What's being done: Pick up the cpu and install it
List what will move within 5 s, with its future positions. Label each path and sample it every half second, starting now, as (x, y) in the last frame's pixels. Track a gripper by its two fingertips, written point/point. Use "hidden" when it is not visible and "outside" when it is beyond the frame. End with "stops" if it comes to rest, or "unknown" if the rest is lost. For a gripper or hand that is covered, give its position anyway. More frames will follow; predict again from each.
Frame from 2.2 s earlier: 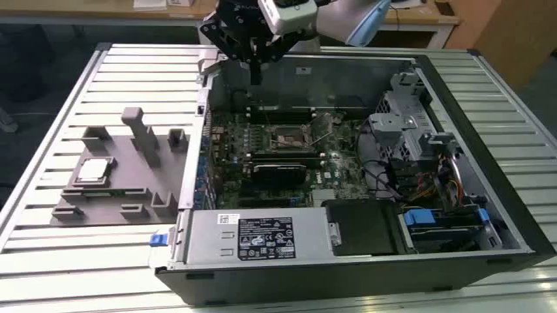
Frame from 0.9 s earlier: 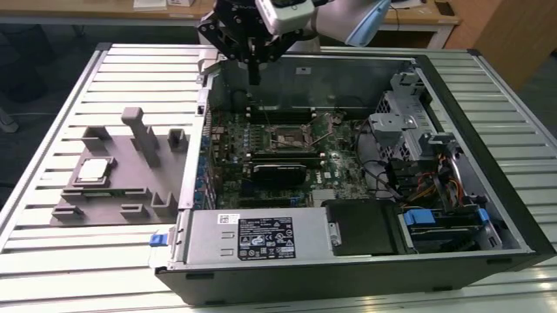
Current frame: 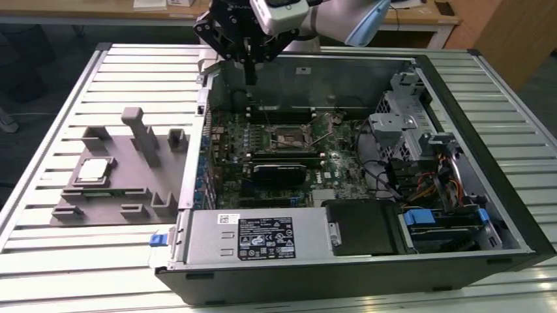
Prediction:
gripper: (252, 82)/(251, 82) (250, 82)/(249, 82) (248, 82)/(248, 82) (247, 82)/(246, 82) (245, 82)/(245, 82) (244, 82)/(244, 82) stops

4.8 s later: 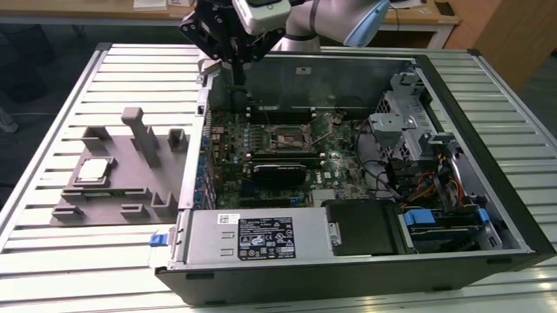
gripper: (240, 82)/(240, 82) (239, 82)/(239, 82) (238, 82)/(237, 82) (235, 82)/(235, 82) (233, 82)/(232, 82) (230, 82)/(229, 82) (228, 82)/(227, 82) (226, 82)/(225, 82) (224, 82)/(223, 82) (222, 82)/(221, 82) (219, 82)/(219, 82)

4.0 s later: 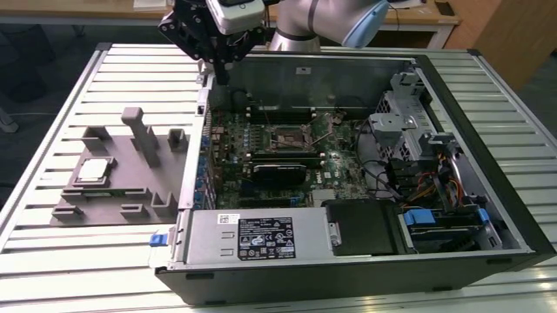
gripper: (224, 82)/(223, 82) (222, 82)/(221, 82) (219, 82)/(219, 82) (217, 82)/(217, 82) (216, 82)/(216, 82) (214, 82)/(214, 82) (213, 82)/(212, 82) (211, 82)/(211, 82) (209, 82)/(209, 82) (206, 82)/(206, 82) (201, 82)/(201, 82)

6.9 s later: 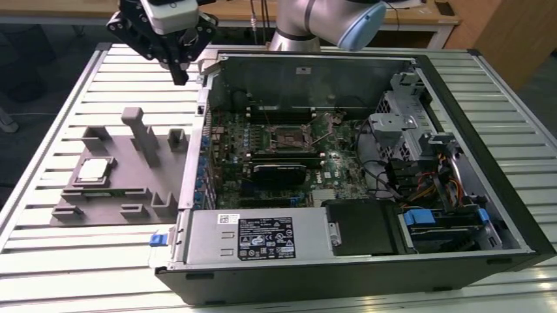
gripper: (182, 82)/(182, 82) (178, 82)/(178, 82) (173, 82)/(173, 82) (168, 82)/(167, 82) (159, 83)/(159, 83) (151, 85)/(150, 85) (141, 87)/(141, 87) (130, 89)/(130, 89) (121, 91)/(120, 91) (112, 94)/(112, 94) (106, 97)/(106, 97)

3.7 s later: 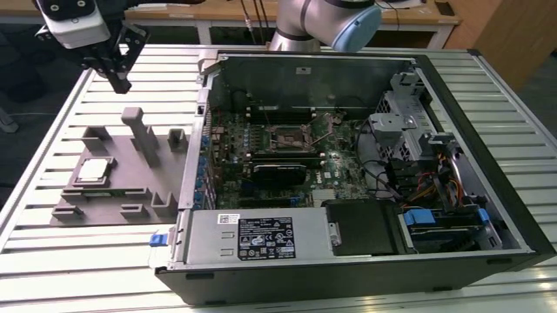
gripper: (126, 90)/(126, 90) (117, 92)/(117, 92) (109, 95)/(109, 95) (105, 99)/(105, 99) (102, 103)/(102, 103) (102, 106)/(101, 106) (101, 110)/(101, 110) (99, 113)/(99, 113) (95, 115)/(95, 115) (91, 117)/(90, 117) (88, 119)/(88, 119)

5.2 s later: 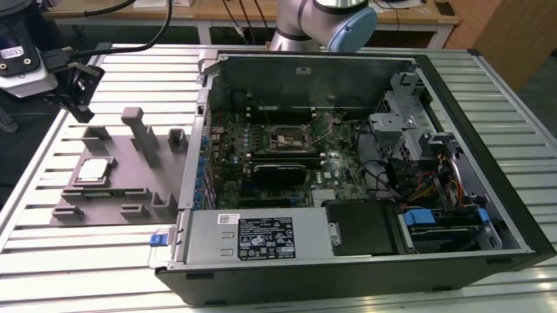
gripper: (88, 119)/(88, 119) (88, 119)/(88, 119) (87, 119)/(87, 119) (86, 120)/(86, 120) (86, 121)/(85, 121) (85, 122)/(84, 122) (85, 125)/(85, 125) (85, 128)/(85, 128) (85, 130)/(85, 130) stops

